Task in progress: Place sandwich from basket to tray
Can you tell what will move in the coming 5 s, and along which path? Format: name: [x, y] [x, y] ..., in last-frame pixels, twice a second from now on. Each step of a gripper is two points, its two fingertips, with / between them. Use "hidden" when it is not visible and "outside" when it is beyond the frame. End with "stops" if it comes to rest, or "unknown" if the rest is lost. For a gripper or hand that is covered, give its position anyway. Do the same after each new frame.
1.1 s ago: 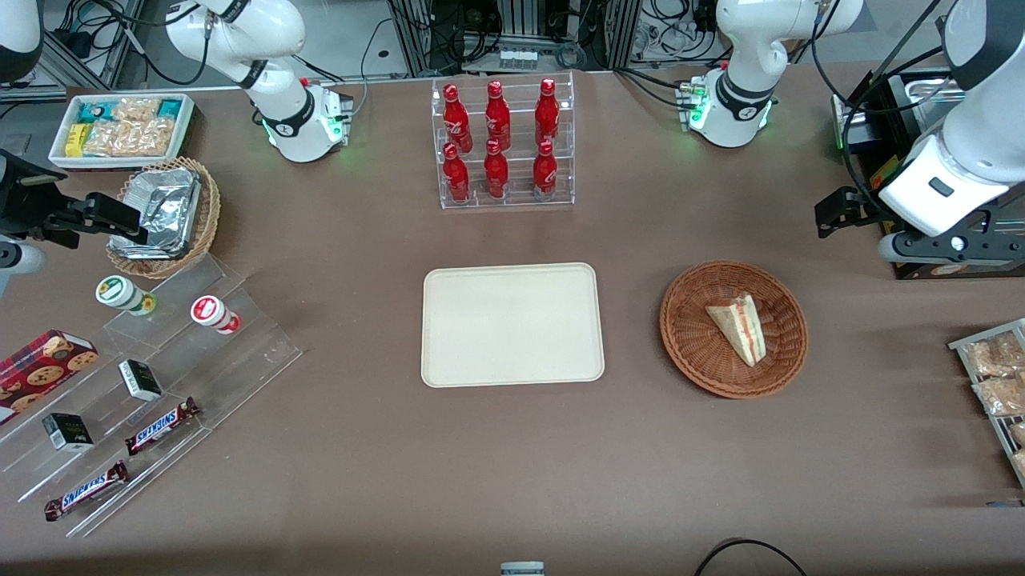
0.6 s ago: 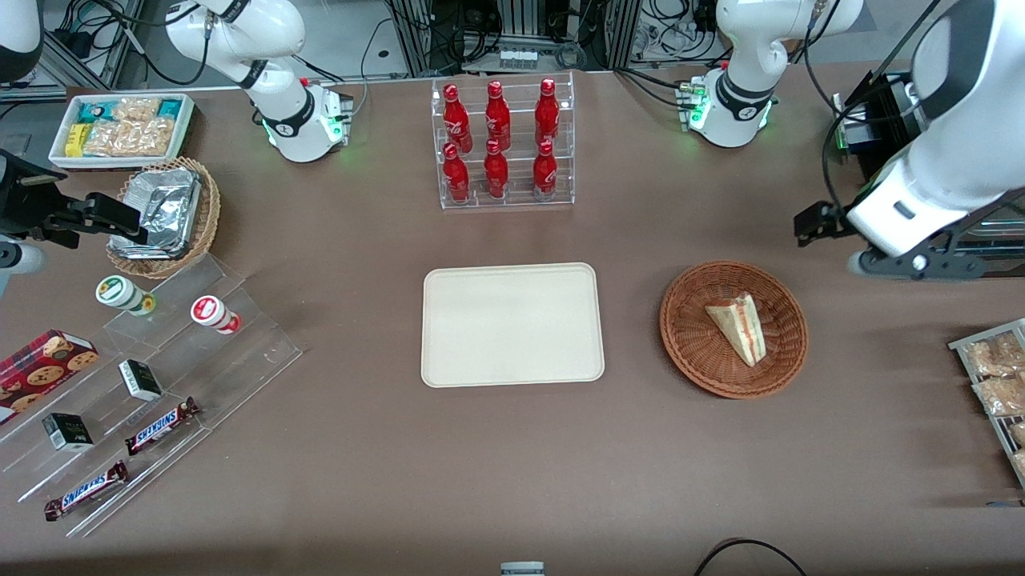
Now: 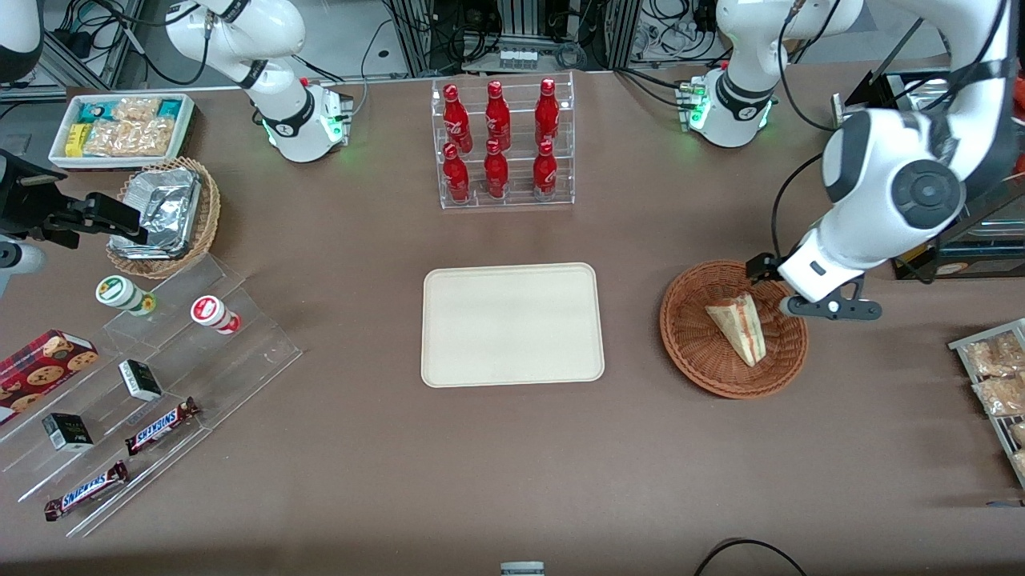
triangular sandwich: [738, 328] [738, 328] [738, 328] [738, 328] [738, 328] [715, 331] [659, 339] [604, 347] [535, 328] [519, 323] [512, 322]
gripper: [756, 281]/[808, 284] [731, 300]/[774, 287] [727, 319]/[762, 294] [722, 319]/[754, 293] [724, 315]/[745, 298] [734, 311]/[741, 306] [701, 315]/[707, 312] [598, 315]/[605, 314] [528, 296]/[534, 295] [514, 296]/[520, 294] [508, 299]/[516, 297]

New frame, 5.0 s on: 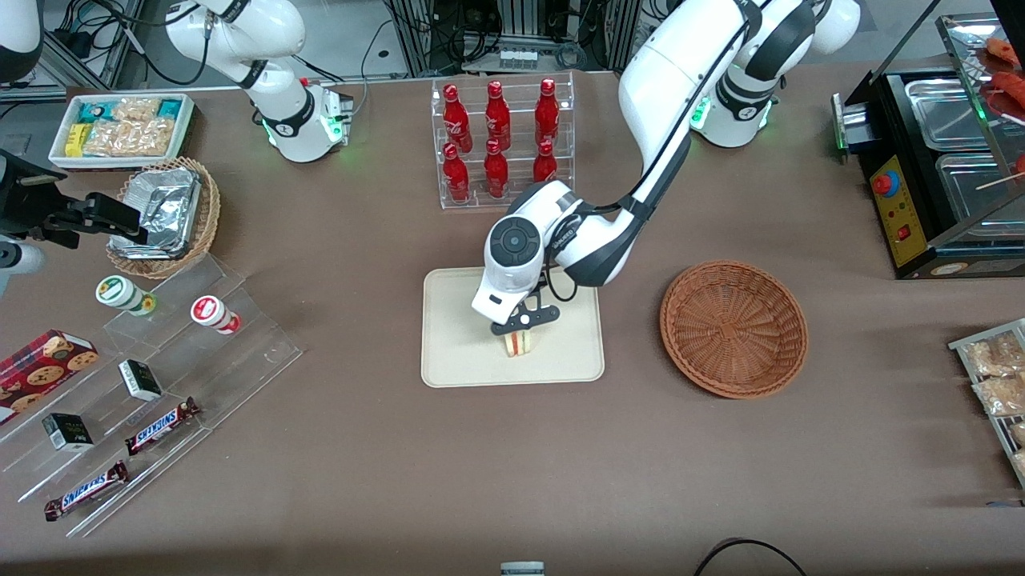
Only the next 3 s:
gripper: [508, 299]/[516, 297] [490, 306]/[527, 295] [519, 309]/[565, 295] [592, 325]/[640, 312] [698, 302]/[751, 295] [758, 266]/[818, 271] [813, 234]/[878, 235]

